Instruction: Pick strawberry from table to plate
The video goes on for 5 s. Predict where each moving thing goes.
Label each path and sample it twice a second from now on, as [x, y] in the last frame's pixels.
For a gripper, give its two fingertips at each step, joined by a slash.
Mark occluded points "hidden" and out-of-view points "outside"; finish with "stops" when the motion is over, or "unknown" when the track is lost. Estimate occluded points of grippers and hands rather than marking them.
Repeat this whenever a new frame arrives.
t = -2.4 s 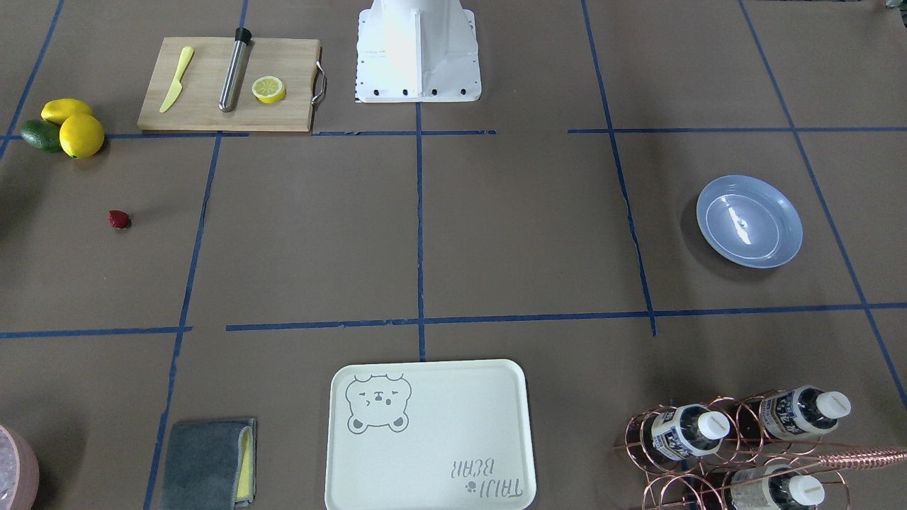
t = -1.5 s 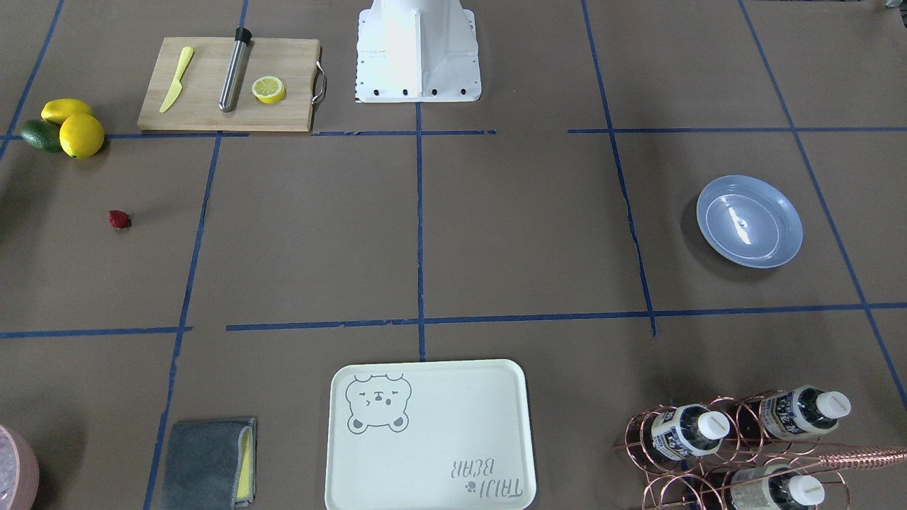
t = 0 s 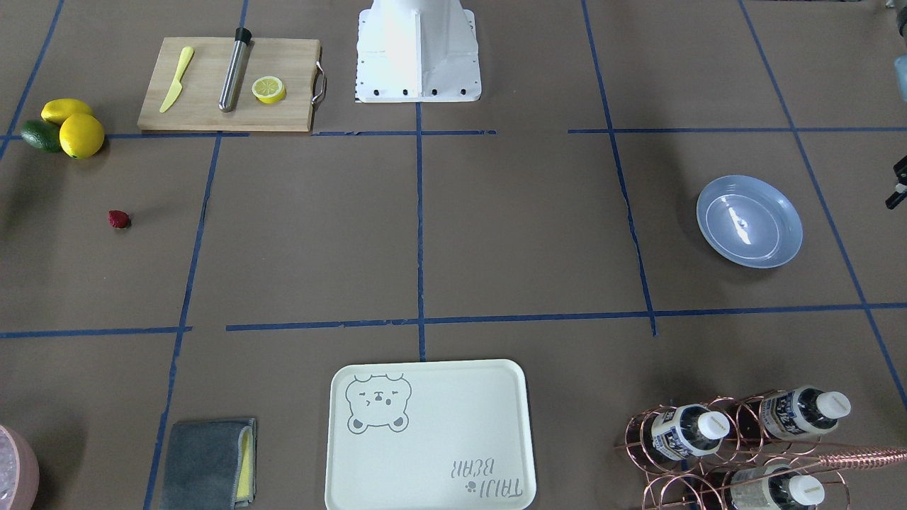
light blue plate: [750, 221] [750, 221] [750, 221] [746, 217] [743, 213] [712, 218] [588, 230] [467, 241] [447, 233] [426, 225] [417, 221]
robot's left gripper: outside/[897, 207] [898, 232]/[852, 215] [845, 231]/[818, 222] [811, 229]/[784, 219] [792, 226]/[784, 224] [765, 228]/[763, 227] [625, 246]/[623, 245] [495, 237]/[493, 237] [467, 225]/[465, 225] [469, 223]/[467, 223] [506, 224]/[478, 218]

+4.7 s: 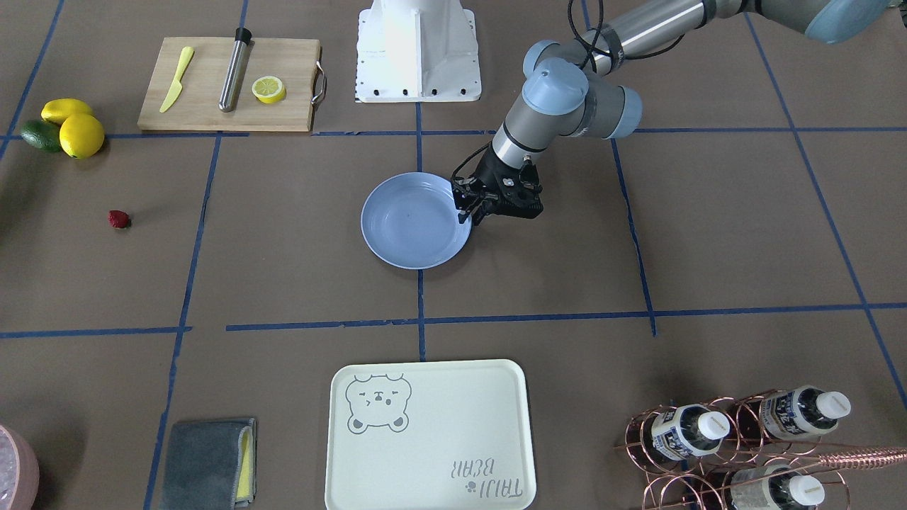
red strawberry: [119, 220] [119, 220] [119, 220] [119, 220] [119, 220] [119, 220] [119, 220] [119, 220] [145, 220] [199, 220] [253, 220]
robot's left gripper: [472, 223]/[465, 222] [584, 233]/[540, 221] [842, 244]/[782, 228] outside outside stops
robot's right gripper: outside outside outside [55, 211]/outside [97, 231]/[36, 250] [129, 220]/[73, 235] [139, 211]/[90, 225] [138, 216]/[98, 227] [130, 222]/[106, 228] [161, 223]/[143, 228] [308, 219]/[290, 223]

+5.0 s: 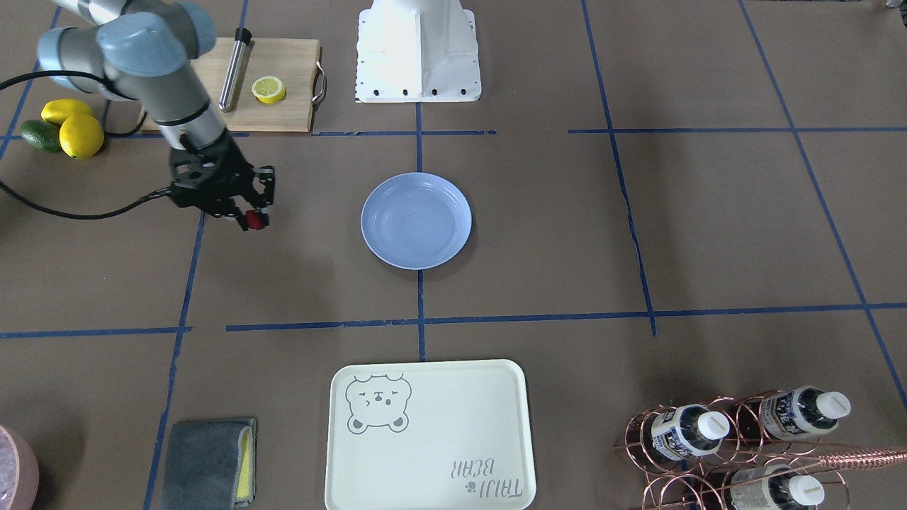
red strawberry: [255, 220] [320, 218] [385, 217] [418, 217] stops
robot's right gripper: [313, 219]/[295, 222] [410, 228]/[393, 229] [424, 226]/[408, 227] [426, 224]/[410, 225] [435, 226]/[391, 230] [311, 263]/[248, 278] [61, 280]/outside outside outside stops

